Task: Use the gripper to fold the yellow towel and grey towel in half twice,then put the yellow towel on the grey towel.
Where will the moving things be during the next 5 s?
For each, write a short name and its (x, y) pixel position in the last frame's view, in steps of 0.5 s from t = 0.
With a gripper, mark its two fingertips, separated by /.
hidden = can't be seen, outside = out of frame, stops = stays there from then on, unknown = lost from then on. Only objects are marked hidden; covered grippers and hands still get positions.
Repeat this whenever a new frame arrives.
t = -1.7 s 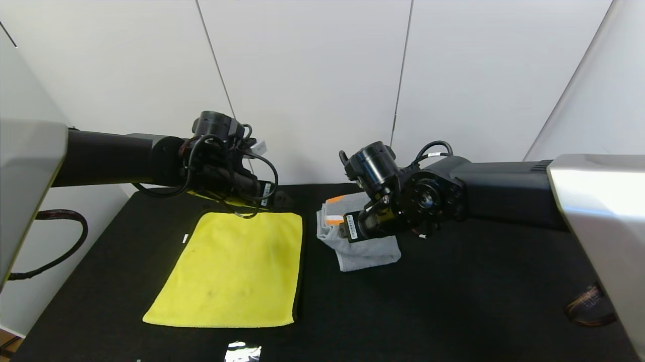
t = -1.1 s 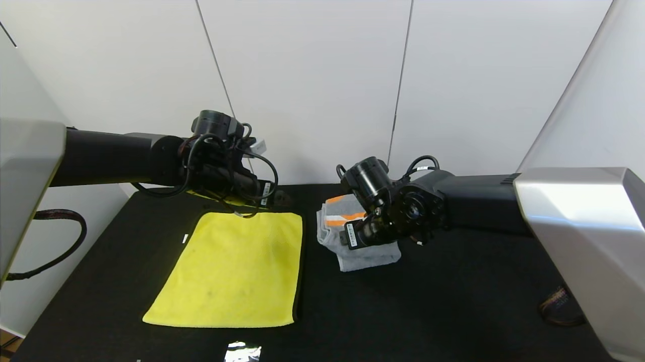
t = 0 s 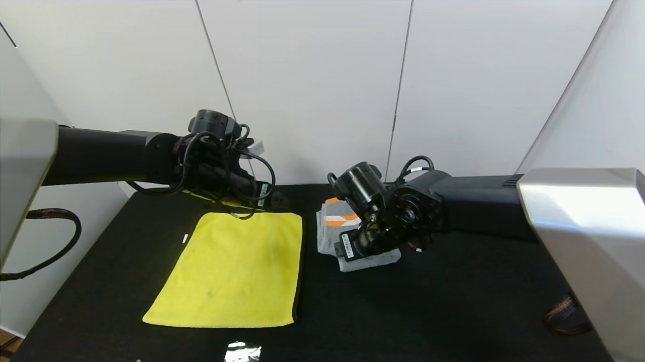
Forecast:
robot's left gripper: (248, 201)/(285, 206) (235, 198)/(273, 205) (204, 209)/(241, 223) (157, 229)/(190, 250) (149, 242)/(173, 271) (143, 259)/(162, 295) (132, 275)/(145, 317) (125, 285)/(133, 333) (113, 294)/(118, 345) (119, 303)/(119, 356) (134, 305)/(133, 354)
robot's right gripper: (341, 253)/(382, 242) (340, 244)/(385, 237) (335, 246)/(380, 235) (322, 257)/(366, 238) (317, 258)/(359, 235) (310, 269)/(349, 239) (305, 285)/(341, 248) (301, 303)/(333, 259) (294, 317)/(326, 271) (286, 318)/(319, 275) (284, 316)/(318, 274)

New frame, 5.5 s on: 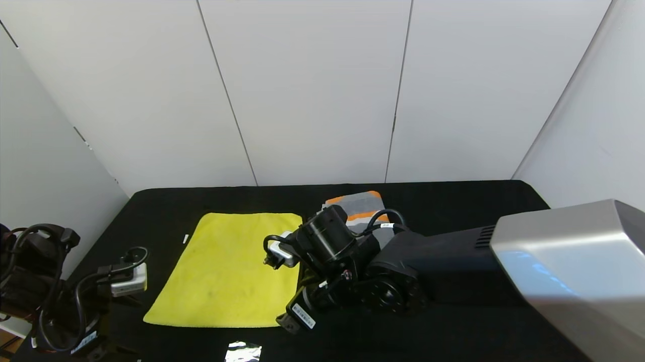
robot's left gripper: (139, 309)/(138, 357) (144, 310)/(142, 357) (147, 296)/(147, 342) (147, 290)/(148, 335) (152, 297)/(151, 343) (155, 299)/(154, 344) (155, 305)/(154, 338) (153, 319)/(153, 321) stops
robot's right gripper: (281, 318)/(314, 277) (275, 322)/(310, 282) (273, 325)/(310, 288) (275, 323)/(312, 287) (276, 321)/(313, 285) (277, 320)/(314, 284) (276, 320)/(314, 285) (277, 321)/(314, 286) (275, 323)/(313, 287) (273, 330)/(310, 293) (274, 335)/(310, 297)

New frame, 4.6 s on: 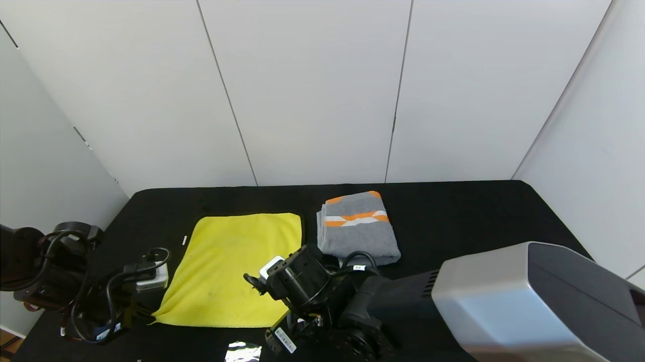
yellow towel: (234, 274) (234, 274) (234, 274) (233, 272) (233, 270) (234, 266) (235, 258) (237, 254) (239, 249) (240, 245) (241, 241)
robot's left gripper: (153, 319)/(153, 321) (152, 320)/(152, 322) (152, 320)/(152, 323) (152, 321)/(152, 323) (160, 318)/(160, 320) (165, 307)/(165, 309) (171, 291)/(171, 293) (176, 273)/(176, 275) (177, 264)/(178, 265) (184, 251)/(184, 252) (184, 237)/(185, 238)
robot's right gripper: (273, 331)/(310, 293) (274, 336)/(310, 298) (284, 325)/(300, 308) (289, 316)/(292, 313) (289, 306)/(292, 303) (290, 291)/(293, 289) (293, 275)/(296, 273) (295, 264)/(298, 262) (296, 253)/(299, 252) (298, 241)/(301, 239) (299, 235)/(302, 233)

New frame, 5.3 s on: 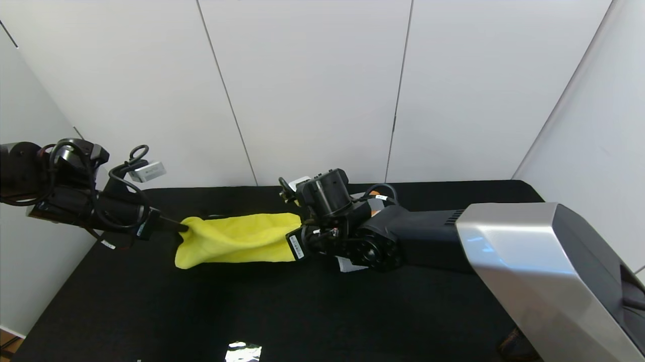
robot's left gripper: (184, 231)/(185, 231) (190, 221)/(191, 221) (193, 207)/(194, 207) (193, 209)/(194, 209) (188, 206)/(190, 206) (191, 209)/(193, 209) (186, 211)/(199, 210) (179, 205)/(203, 204) (172, 219)/(202, 217) (162, 225)/(197, 221) (159, 219)/(197, 217)
robot's right gripper: (301, 233)/(304, 232) (304, 224)/(306, 223) (302, 224)/(305, 223) (301, 222)/(303, 220) (302, 221)/(305, 220) (303, 221)/(305, 220) (296, 224)/(312, 217) (291, 225)/(320, 212) (288, 225)/(323, 212) (302, 235)/(342, 220) (328, 241)/(373, 223)

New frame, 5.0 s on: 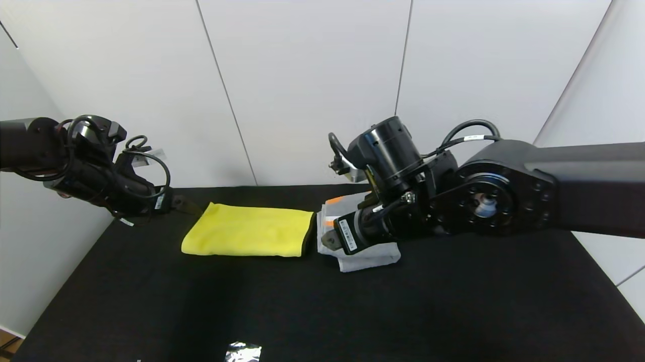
yellow towel: (249, 231) (249, 231) (249, 231) (249, 231) (249, 231) (249, 231) (249, 231) (249, 231) (245, 231) (234, 231) (219, 230)
robot's left gripper: (159, 219)/(197, 217) (153, 225)/(195, 227) (168, 230)/(208, 233) (170, 233)/(211, 234) (175, 237)/(215, 238) (178, 241)/(218, 242) (188, 242)/(214, 242) (198, 239)/(201, 239) (196, 237)/(198, 237) (179, 233)/(182, 233) (160, 228)/(163, 228)
robot's right gripper: (328, 241)/(373, 223) (346, 236)/(393, 219) (351, 237)/(397, 221) stops

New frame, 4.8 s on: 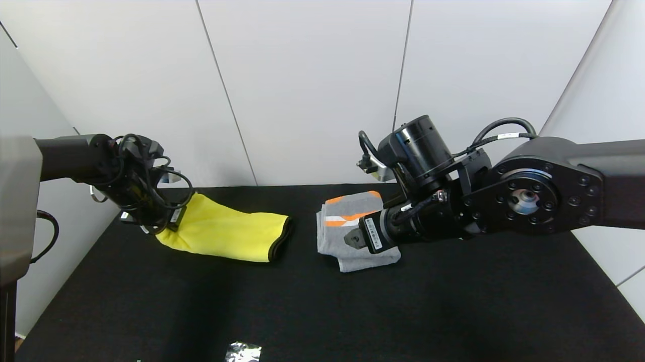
yellow towel: (224, 230) (212, 230) (208, 229) (215, 221) (217, 220) (220, 221) (227, 226) (231, 232) (234, 237) (237, 240) (238, 241)
robot's left gripper: (169, 230)/(172, 230) (153, 226)/(156, 227) (153, 226)/(156, 226) (181, 198)/(184, 198) (183, 193)/(186, 193) (191, 201)/(194, 202) (207, 209)/(209, 210) (213, 216)/(216, 217) (225, 228)/(228, 229) (233, 232)/(236, 233) (242, 233)/(245, 234)

